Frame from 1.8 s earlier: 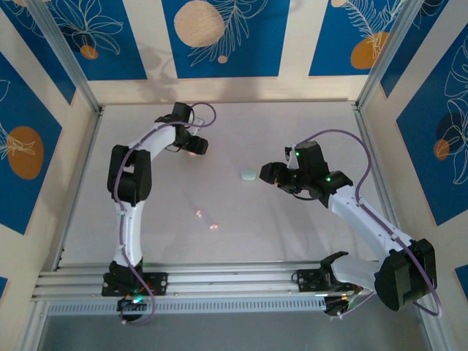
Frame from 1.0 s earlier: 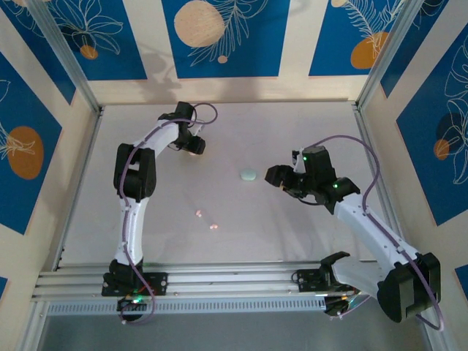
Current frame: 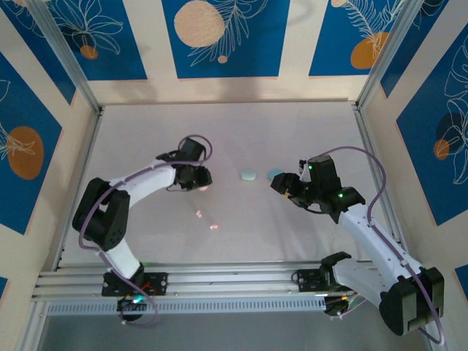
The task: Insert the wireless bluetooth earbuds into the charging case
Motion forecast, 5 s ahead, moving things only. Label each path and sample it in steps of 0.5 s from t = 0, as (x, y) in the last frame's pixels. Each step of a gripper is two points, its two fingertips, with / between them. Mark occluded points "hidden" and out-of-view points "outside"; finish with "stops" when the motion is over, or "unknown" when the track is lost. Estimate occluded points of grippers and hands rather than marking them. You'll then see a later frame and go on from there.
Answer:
pink charging case: (203, 184) (218, 202) (221, 204) (222, 205) (222, 205) (222, 205) (223, 205) (227, 205) (230, 201) (229, 193) (229, 189)
robot's left gripper: (199, 184)/(208, 181) (214, 204)/(222, 199) (216, 208)/(226, 202) (199, 185)/(218, 176) (148, 181)/(173, 170) (145, 178)/(170, 168) (148, 178)/(173, 168) (150, 178)/(174, 169) (165, 175)/(188, 171) (210, 168)/(223, 174) (227, 180)/(235, 186)
robot's right gripper: (272, 184)/(283, 192) (273, 190)/(284, 198) (266, 196)/(277, 204) (248, 198)/(262, 201) (215, 202)/(232, 202) (214, 209)/(230, 207) (220, 209)/(233, 206) (222, 206)/(233, 204) (224, 202)/(233, 197) (227, 198)/(232, 187) (227, 196)/(231, 184)

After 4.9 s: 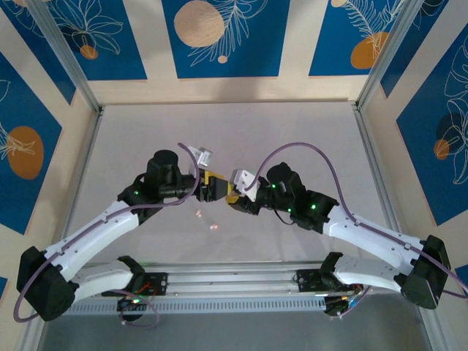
pink charging case: (229, 189) (228, 186) (231, 179) (232, 174) (232, 172) (234, 174) (232, 180) (231, 186) stops
robot's left gripper: (224, 179)/(233, 185) (230, 182)/(233, 183) (225, 176)/(228, 175) (227, 169)/(230, 168) (229, 169)/(231, 168) (226, 170)/(233, 169) (220, 175)/(228, 197) (227, 181)/(231, 200) (228, 183)/(231, 197) stops
robot's right gripper: (227, 197)/(232, 185) (227, 192)/(232, 180) (236, 190)/(245, 174) (232, 186)/(239, 171) (232, 180)/(238, 166) (234, 181)/(237, 171) (236, 186)/(236, 177) (235, 192)/(234, 183) stops

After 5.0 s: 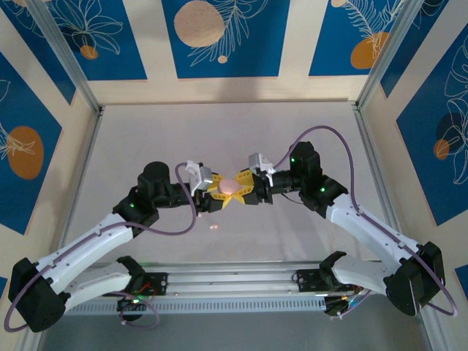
pink charging case: (229, 186) (229, 184) (228, 182) (227, 179) (222, 175) (211, 169) (200, 165) stops
robot's left gripper: (229, 184)/(231, 196) (229, 185)/(231, 195) (228, 182)/(230, 192) (227, 181)/(230, 190) (223, 178)/(227, 187) (210, 170)/(215, 178) (198, 165)/(204, 173) stops
robot's right gripper: (233, 194)/(232, 184) (233, 195)/(233, 182) (232, 186)/(234, 174) (229, 174)/(234, 166) (238, 166)/(246, 157) (256, 174)/(265, 178) (217, 216)/(227, 217) (207, 230)/(217, 231) (205, 227)/(215, 229) (206, 223)/(216, 225) (206, 218)/(215, 219)

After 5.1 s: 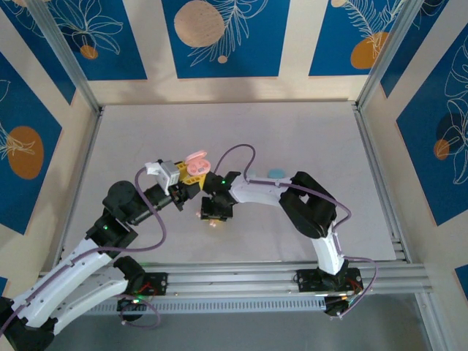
pink charging case: (197, 164) (197, 164) (198, 164) (198, 163) (200, 164) (205, 168) (210, 171) (215, 174) stops
first pink earbud: (213, 224) (213, 224) (215, 222) (220, 215) (226, 207) (232, 194) (239, 182) (229, 179) (216, 180) (213, 179) (212, 180)
robot's left gripper: (197, 166)/(203, 173) (197, 166)/(203, 173) (197, 166)/(203, 173) (196, 165)/(203, 173) (199, 165)/(205, 172) (202, 167)/(208, 174) (210, 174)/(215, 181) (217, 177)/(222, 185) stops
robot's right gripper: (206, 218)/(215, 219) (207, 220)/(214, 219) (210, 221)/(215, 220) (212, 221)/(216, 220) (222, 198)/(225, 200) (230, 182)/(231, 184) (234, 176)/(235, 179) (232, 164)/(234, 166) (214, 174)/(216, 174) (209, 173)/(212, 173) (210, 174)/(214, 174)

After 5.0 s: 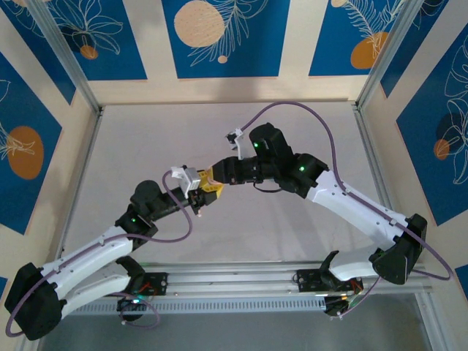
pink charging case: (216, 175) (216, 175) (215, 175) (214, 175) (208, 169) (202, 163) (194, 159) (188, 159) (187, 159) (189, 159) (191, 158)
first pink earbud: (212, 180) (211, 180) (211, 179) (210, 179) (204, 173) (198, 167) (191, 164) (184, 164) (184, 165) (185, 164) (188, 163)
second pink earbud: (199, 214) (199, 214) (199, 214) (199, 214) (199, 214) (199, 214) (199, 214) (199, 214) (199, 214) (208, 216) (225, 222)
robot's left gripper: (217, 176)/(221, 184) (216, 176)/(221, 183) (216, 176)/(220, 184) (215, 176)/(220, 184) (213, 175)/(218, 182) (202, 166)/(208, 173) (195, 160)/(201, 168) stops
robot's right gripper: (210, 174)/(214, 174) (208, 175)/(212, 174) (208, 174)/(213, 173) (210, 174)/(216, 174) (215, 175)/(221, 174) (257, 174)/(264, 177) (213, 198)/(220, 200) (196, 208)/(204, 208) (195, 212)/(203, 211) (200, 212)/(205, 211) (225, 223)/(230, 222)

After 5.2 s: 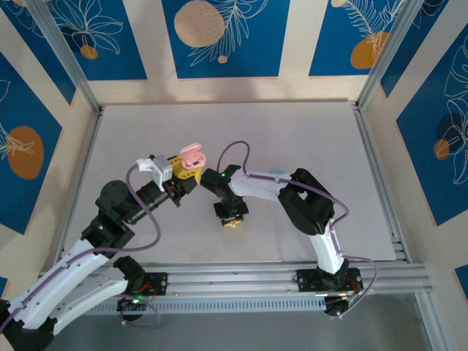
pink charging case: (192, 157) (193, 157) (193, 157) (196, 159) (200, 162) (205, 166) (216, 174) (219, 175) stops
first pink earbud: (189, 162) (189, 162) (189, 162) (192, 164) (196, 167) (202, 171) (213, 178) stops
second pink earbud: (233, 224) (233, 224) (233, 224) (233, 215) (235, 201) (237, 187) (239, 177) (230, 179) (228, 179) stops
robot's left gripper: (192, 160)/(199, 167) (193, 160)/(199, 167) (193, 159)/(199, 167) (193, 160)/(199, 167) (195, 161)/(202, 168) (205, 168)/(211, 175) (216, 176)/(221, 183) (219, 178)/(223, 186) stops
robot's right gripper: (229, 224)/(235, 222) (227, 221)/(234, 220) (228, 222)/(234, 220) (230, 222)/(234, 221) (228, 202)/(232, 203) (235, 182)/(237, 183) (236, 171)/(238, 172) (227, 173)/(229, 173) stops

